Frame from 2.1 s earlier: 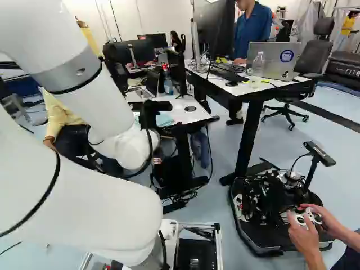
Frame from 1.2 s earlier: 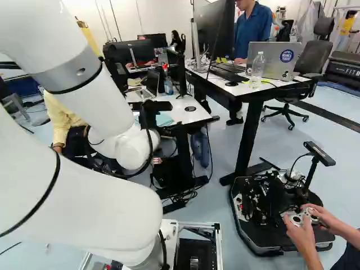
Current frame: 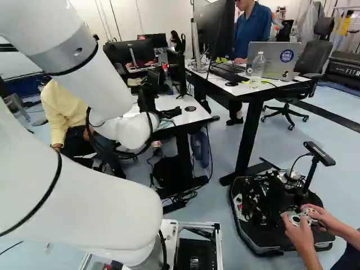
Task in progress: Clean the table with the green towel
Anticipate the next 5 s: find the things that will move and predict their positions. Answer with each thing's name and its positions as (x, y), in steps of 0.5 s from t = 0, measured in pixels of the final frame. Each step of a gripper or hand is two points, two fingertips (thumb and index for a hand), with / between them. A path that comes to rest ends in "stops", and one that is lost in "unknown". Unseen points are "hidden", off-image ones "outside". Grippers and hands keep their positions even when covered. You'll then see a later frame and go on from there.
black robot gripper: (151, 142)/(168, 139) (147, 131)/(163, 128) (143, 123)/(159, 120) (140, 118)/(156, 115) (139, 115)/(155, 112) (140, 115)/(157, 112) (141, 115)/(159, 111) (142, 115)/(161, 110) stops

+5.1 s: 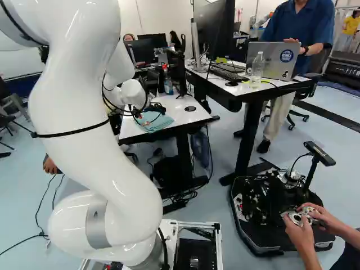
black robot gripper: (141, 116)/(162, 113) (141, 118)/(163, 114) (141, 119)/(163, 115) (143, 119)/(161, 115) (145, 118)/(158, 116) (149, 118)/(155, 117) (150, 118)/(154, 117) (150, 118)/(154, 117) (150, 117)/(153, 116) (149, 114)/(153, 113) (149, 112)/(152, 111)

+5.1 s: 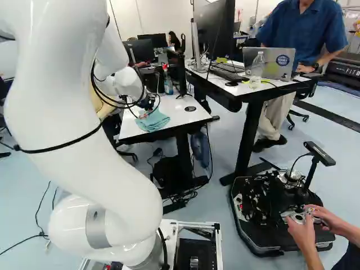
green towel: (152, 120) (153, 119) (154, 117) (155, 113) (155, 110) (156, 106) (158, 102) (159, 100) (160, 97) (160, 94) (162, 92)
black robot gripper: (148, 111)/(152, 110) (149, 109)/(152, 107) (150, 105)/(153, 104) (150, 102)/(154, 100) (151, 98)/(155, 97) (152, 94)/(156, 93) (154, 90)/(157, 89) (155, 87)/(158, 86) (156, 83)/(159, 82) (156, 80)/(160, 78) (158, 78)/(162, 77)

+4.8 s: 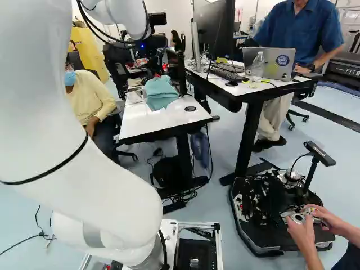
green towel: (161, 93) (164, 92) (168, 91) (172, 89) (175, 88) (177, 88) (178, 90) (178, 93) (179, 97) (179, 100) (181, 104)
black robot gripper: (157, 78)/(160, 77) (160, 78)/(164, 76) (164, 77)/(167, 76) (168, 75)/(172, 74) (172, 74)/(175, 73) (173, 75)/(177, 74) (174, 77)/(177, 77) (174, 80)/(178, 79) (175, 85)/(179, 84) (176, 89)/(180, 88) (178, 94)/(181, 93)

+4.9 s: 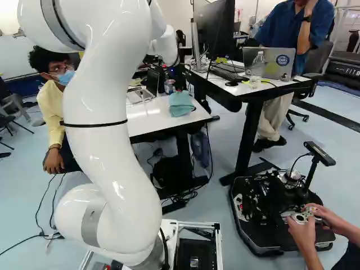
green towel: (181, 103) (182, 107) (183, 109) (183, 110) (183, 110) (183, 110) (183, 111) (183, 111) (182, 112) (184, 115) (187, 112)
black robot gripper: (178, 93)/(181, 92) (179, 97)/(182, 97) (179, 101)/(183, 101) (180, 105)/(183, 104) (181, 107)/(184, 106) (181, 108)/(184, 107) (181, 108)/(184, 107) (180, 109)/(183, 108) (179, 109)/(182, 109) (182, 111)/(185, 111) (184, 109)/(187, 108)

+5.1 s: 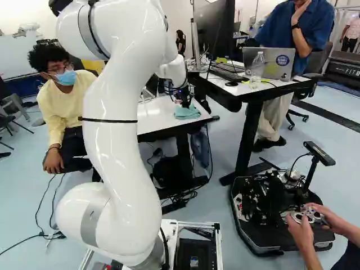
green towel: (187, 112) (182, 111) (179, 114) (179, 114) (180, 114) (181, 113) (182, 113) (182, 113) (181, 111) (180, 106) (179, 101)
black robot gripper: (184, 109)/(188, 108) (178, 108)/(182, 108) (176, 111)/(179, 110) (176, 111)/(180, 110) (177, 110)/(181, 110) (178, 110)/(182, 109) (178, 109)/(181, 109) (177, 106)/(181, 106) (177, 102)/(180, 101) (176, 96)/(180, 96) (176, 91)/(179, 90)
hand on the left: (304, 216)/(288, 215) (310, 216)/(288, 214) (313, 217)/(289, 214) (312, 216)/(289, 214) stops

